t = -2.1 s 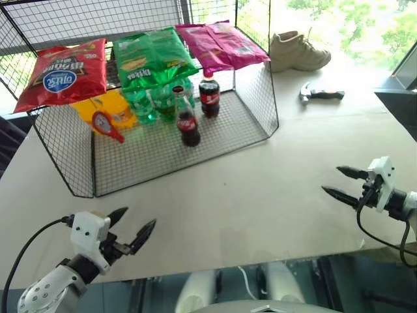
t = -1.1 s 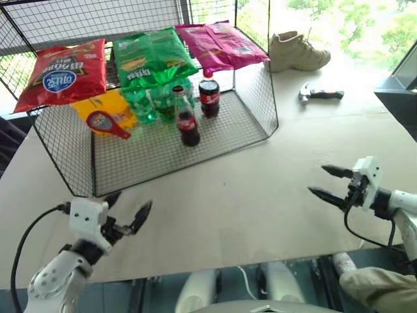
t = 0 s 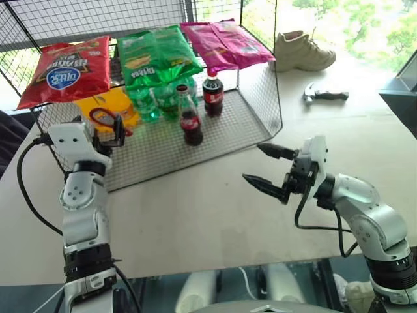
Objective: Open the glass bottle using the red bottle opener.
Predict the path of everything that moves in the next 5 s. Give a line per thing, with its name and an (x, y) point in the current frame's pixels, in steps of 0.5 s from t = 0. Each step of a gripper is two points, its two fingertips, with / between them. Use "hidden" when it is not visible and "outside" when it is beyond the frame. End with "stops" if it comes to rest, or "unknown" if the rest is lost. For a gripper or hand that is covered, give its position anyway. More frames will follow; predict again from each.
red bottle opener: (108, 121) (108, 121) (109, 120) (127, 122) (173, 132) (209, 148) (212, 151) (221, 150) (261, 128) (262, 109) (256, 110)
left gripper: (79, 116)/(119, 115) (91, 117)/(117, 115) (104, 116)/(114, 113) (127, 119)/(131, 116) (175, 129)/(179, 127) (215, 146)/(218, 144) (218, 149)/(222, 148) (211, 149)/(218, 152) (174, 136)/(197, 145) (165, 113)/(194, 123) (177, 107)/(202, 112)
right gripper: (257, 145)/(242, 175) (256, 144)/(241, 174) (255, 144)/(240, 174) (250, 145)/(235, 174) (240, 148)/(226, 173) (217, 164)/(206, 183) (212, 174)/(210, 180) (220, 175)/(217, 178) (257, 146)/(253, 148) (261, 123)/(256, 126) (255, 123)/(250, 126)

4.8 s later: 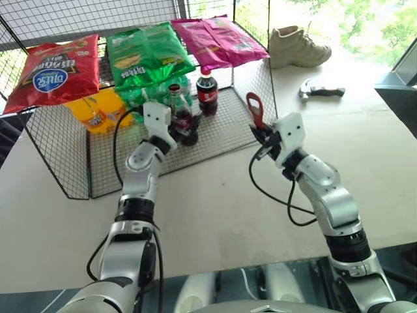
red bottle opener: (255, 110) (256, 111) (261, 106) (264, 104) (263, 106) (262, 107) (261, 107) (259, 107) (250, 112) (235, 121) (220, 130)
glass cola bottle: (187, 120) (186, 119) (207, 141) (218, 155) stops
red bottle cap: (178, 89) (178, 88) (204, 112) (217, 128) stops
left gripper: (175, 108)/(201, 113) (180, 106)/(204, 111) (201, 127)/(228, 138) (212, 137)/(242, 155) (212, 128)/(242, 150) (219, 122)/(244, 144) (221, 122)/(245, 144) (214, 126)/(243, 147) (212, 128)/(240, 145) (211, 129)/(236, 141) (210, 131)/(233, 138)
right gripper: (255, 123)/(250, 126) (255, 123)/(251, 127) (260, 119)/(256, 122) (263, 117)/(258, 119) (262, 119)/(258, 121) (261, 120)/(257, 122) (261, 121)/(256, 123) (260, 120)/(255, 122) (252, 120)/(249, 123) (240, 119)/(238, 125) (228, 119)/(228, 127)

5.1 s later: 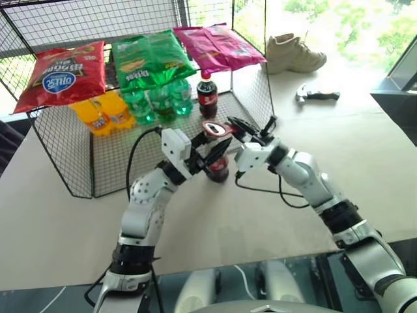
red bottle opener: (219, 130) (222, 132) (221, 133) (221, 131) (222, 128) (220, 126) (226, 113) (225, 110) (228, 110) (226, 123) (229, 125)
left gripper: (210, 131)/(233, 138) (210, 132)/(232, 139) (206, 131)/(230, 138) (207, 131)/(231, 137) (210, 130)/(233, 137) (210, 130)/(233, 136) (211, 129)/(233, 136) (211, 131)/(234, 141) (209, 135)/(236, 152) stops
right gripper: (227, 117)/(227, 126) (230, 121)/(230, 129) (226, 123)/(227, 131) (226, 120)/(227, 127) (227, 114)/(229, 121) (227, 106)/(227, 113) (232, 91)/(233, 98) (232, 88)/(232, 95) (236, 90)/(236, 97) (233, 106)/(233, 113) (236, 110)/(236, 118)

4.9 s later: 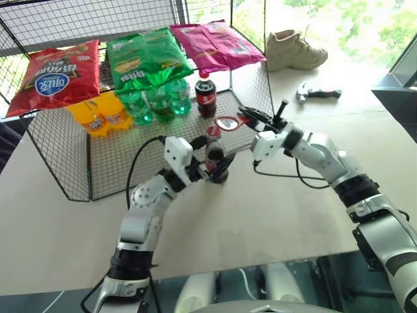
red bottle opener: (231, 123) (218, 134) (220, 130) (221, 130) (221, 129) (222, 118) (223, 101) (238, 92) (246, 98) (247, 100) (256, 119)
glass cola bottle: (216, 156) (214, 159) (214, 158) (215, 157) (216, 156) (218, 154) (220, 154) (220, 152) (223, 151) (226, 151) (227, 151)
red bottle cap: (214, 131) (208, 137) (208, 134) (209, 132) (210, 131) (209, 132) (209, 132) hidden hidden (272, 208) (274, 208)
left gripper: (209, 136)/(236, 153) (205, 140)/(240, 154) (207, 139)/(236, 148) (210, 138)/(237, 146) (213, 137)/(238, 145) (222, 132)/(240, 145) (227, 130)/(241, 145) (227, 129)/(242, 144) (228, 127)/(244, 142) (221, 129)/(245, 147) (200, 146)/(226, 164)
right gripper: (238, 108)/(238, 115) (225, 121)/(225, 128) (227, 118)/(228, 126) (227, 120)/(228, 128) (227, 118)/(228, 125) (230, 99)/(231, 106) (233, 74)/(232, 82) (248, 75)/(246, 83) (256, 88)/(254, 95) (257, 91)/(256, 97) (270, 112)/(265, 120)

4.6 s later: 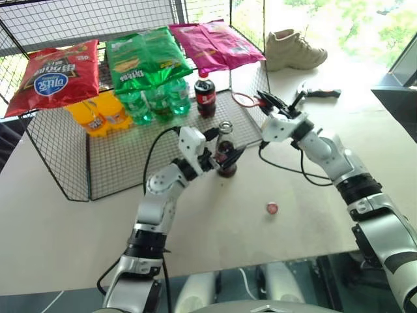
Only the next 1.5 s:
red bottle opener: (248, 100) (258, 123) (268, 147) (276, 166)
left gripper: (220, 129)/(245, 149) (196, 150)/(221, 168) (172, 170)/(197, 186) (150, 188)/(175, 203)
right gripper: (257, 91)/(256, 97) (273, 117)/(267, 126) (289, 143)/(278, 155) (306, 162)/(291, 179)

